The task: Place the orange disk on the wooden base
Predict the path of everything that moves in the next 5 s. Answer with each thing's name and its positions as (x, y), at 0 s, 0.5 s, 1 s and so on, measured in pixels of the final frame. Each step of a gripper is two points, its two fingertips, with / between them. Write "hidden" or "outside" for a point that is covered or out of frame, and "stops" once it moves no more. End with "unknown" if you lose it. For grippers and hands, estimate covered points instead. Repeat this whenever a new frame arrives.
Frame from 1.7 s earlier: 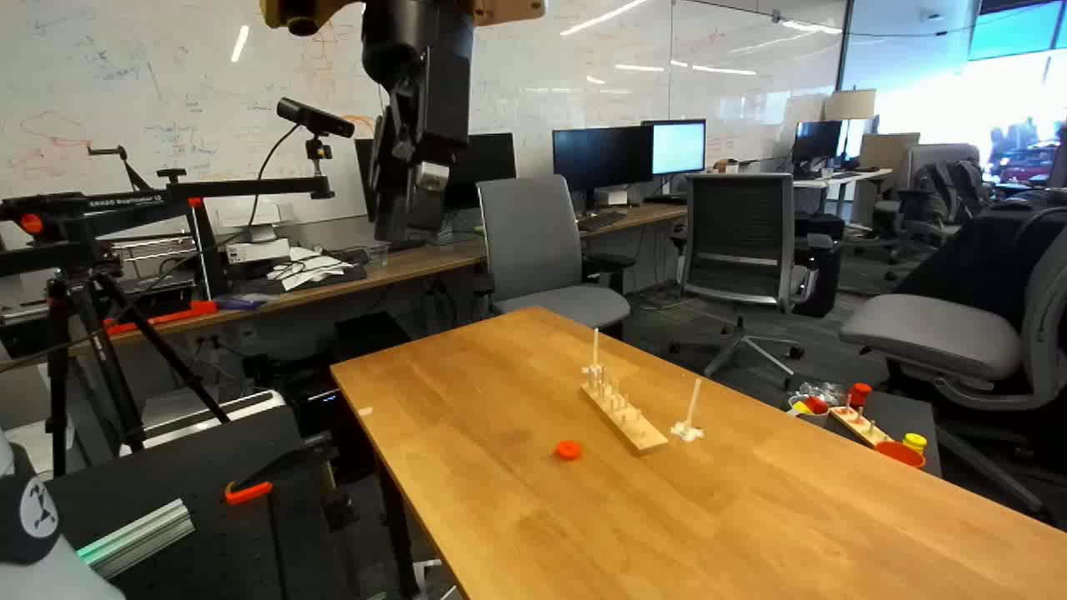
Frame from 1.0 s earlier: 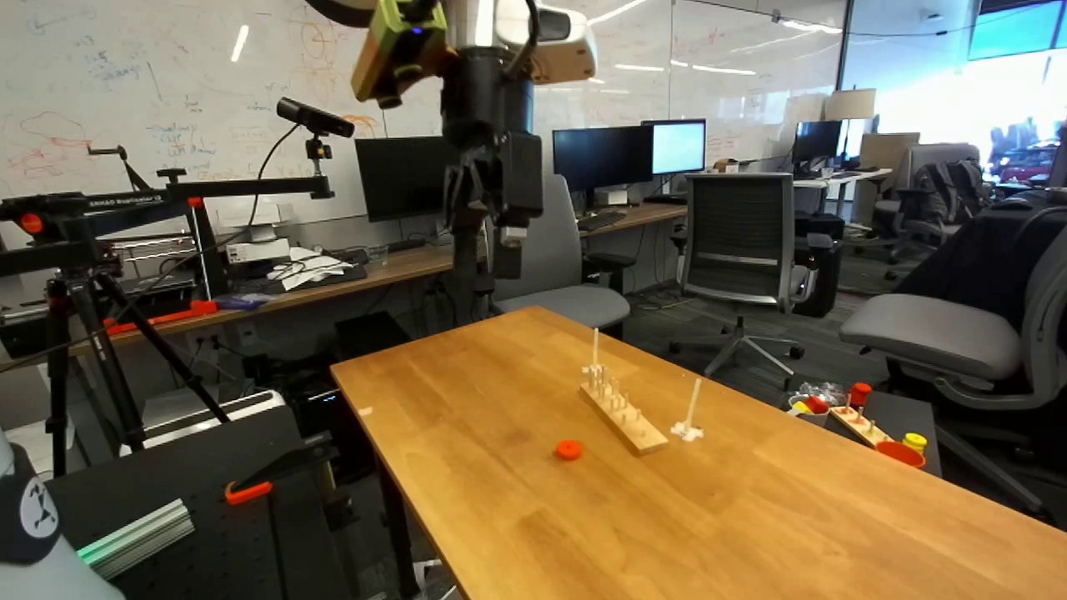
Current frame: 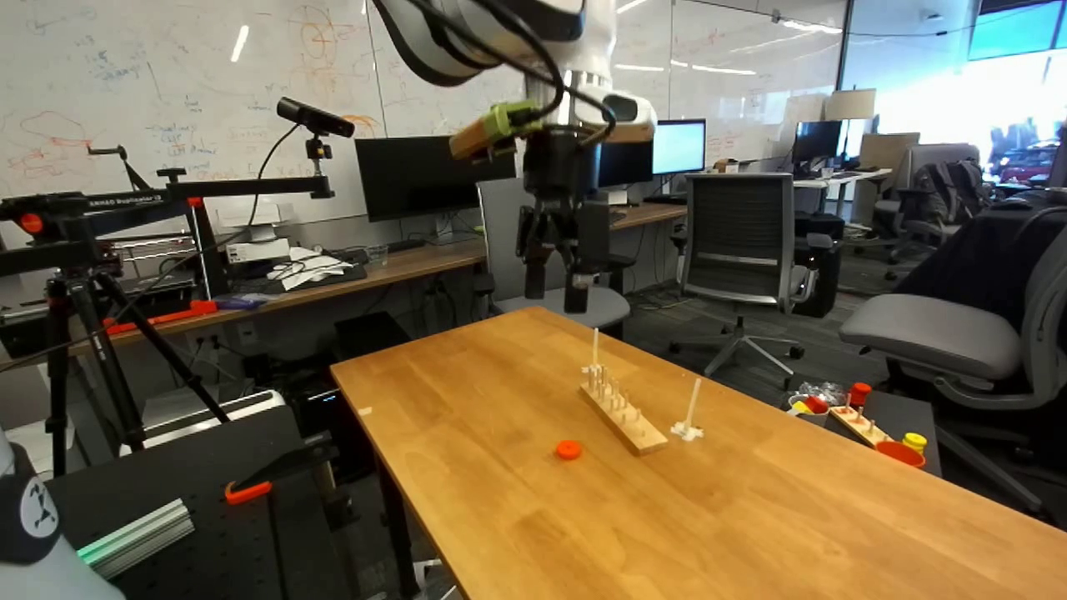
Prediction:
gripper: (576, 312)/(537, 300) (577, 415)/(551, 390) (585, 433)/(564, 407) (583, 441)/(564, 415) (582, 453)/(563, 428) (581, 456)/(565, 430) (579, 459)/(566, 431) (585, 460)/(576, 430) stops

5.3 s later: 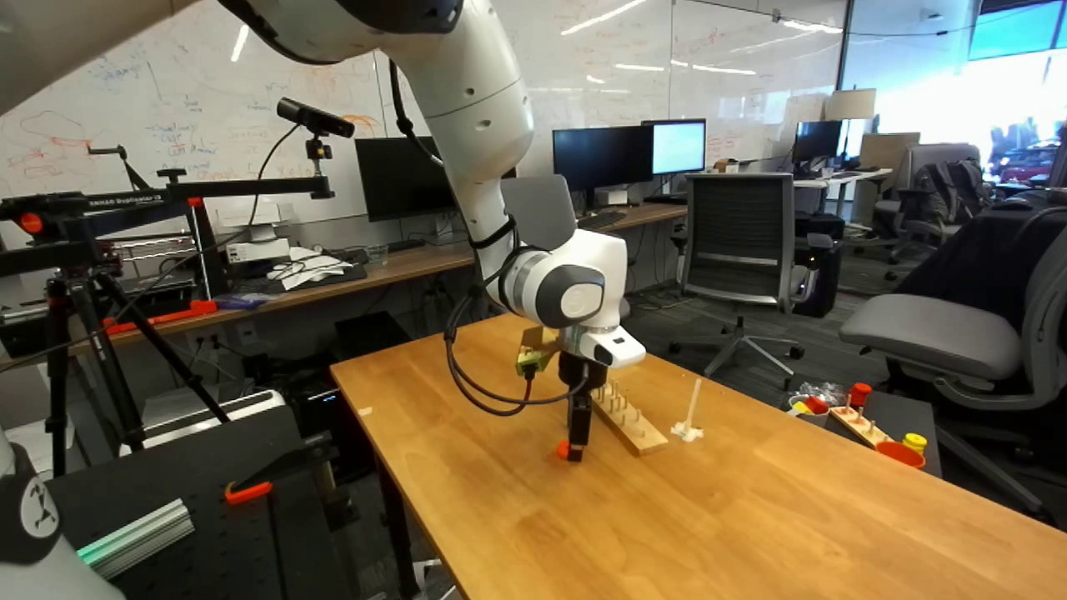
orange disk: (568, 450) (568, 447) (567, 446) (575, 434) (596, 410) (607, 404) (613, 407) (620, 410) stops
gripper: (575, 459)/(573, 428) (571, 457)/(571, 429) (566, 451)/(567, 436) (574, 443)/(574, 429) (598, 417)/(596, 403) (609, 412)/(607, 399) (622, 410)/(619, 397) (625, 419)/(622, 406) (627, 421)/(624, 408) (626, 426)/(620, 407) (630, 385)/(619, 361)

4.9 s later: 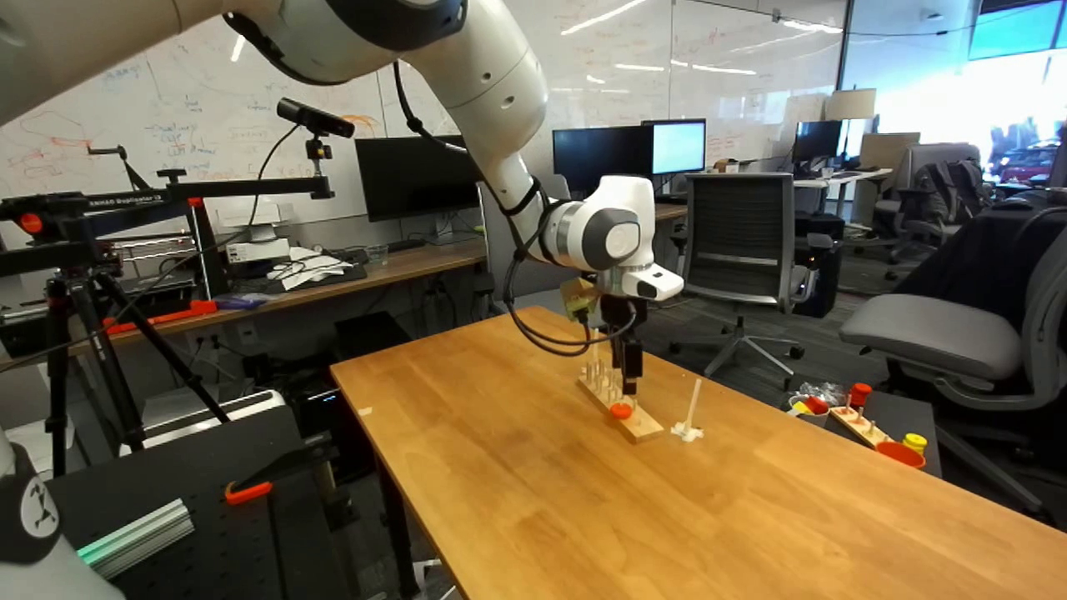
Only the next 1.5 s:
gripper: (630, 394)/(619, 369) (609, 352)/(594, 332) (563, 387)/(546, 366) (549, 390)/(528, 371)

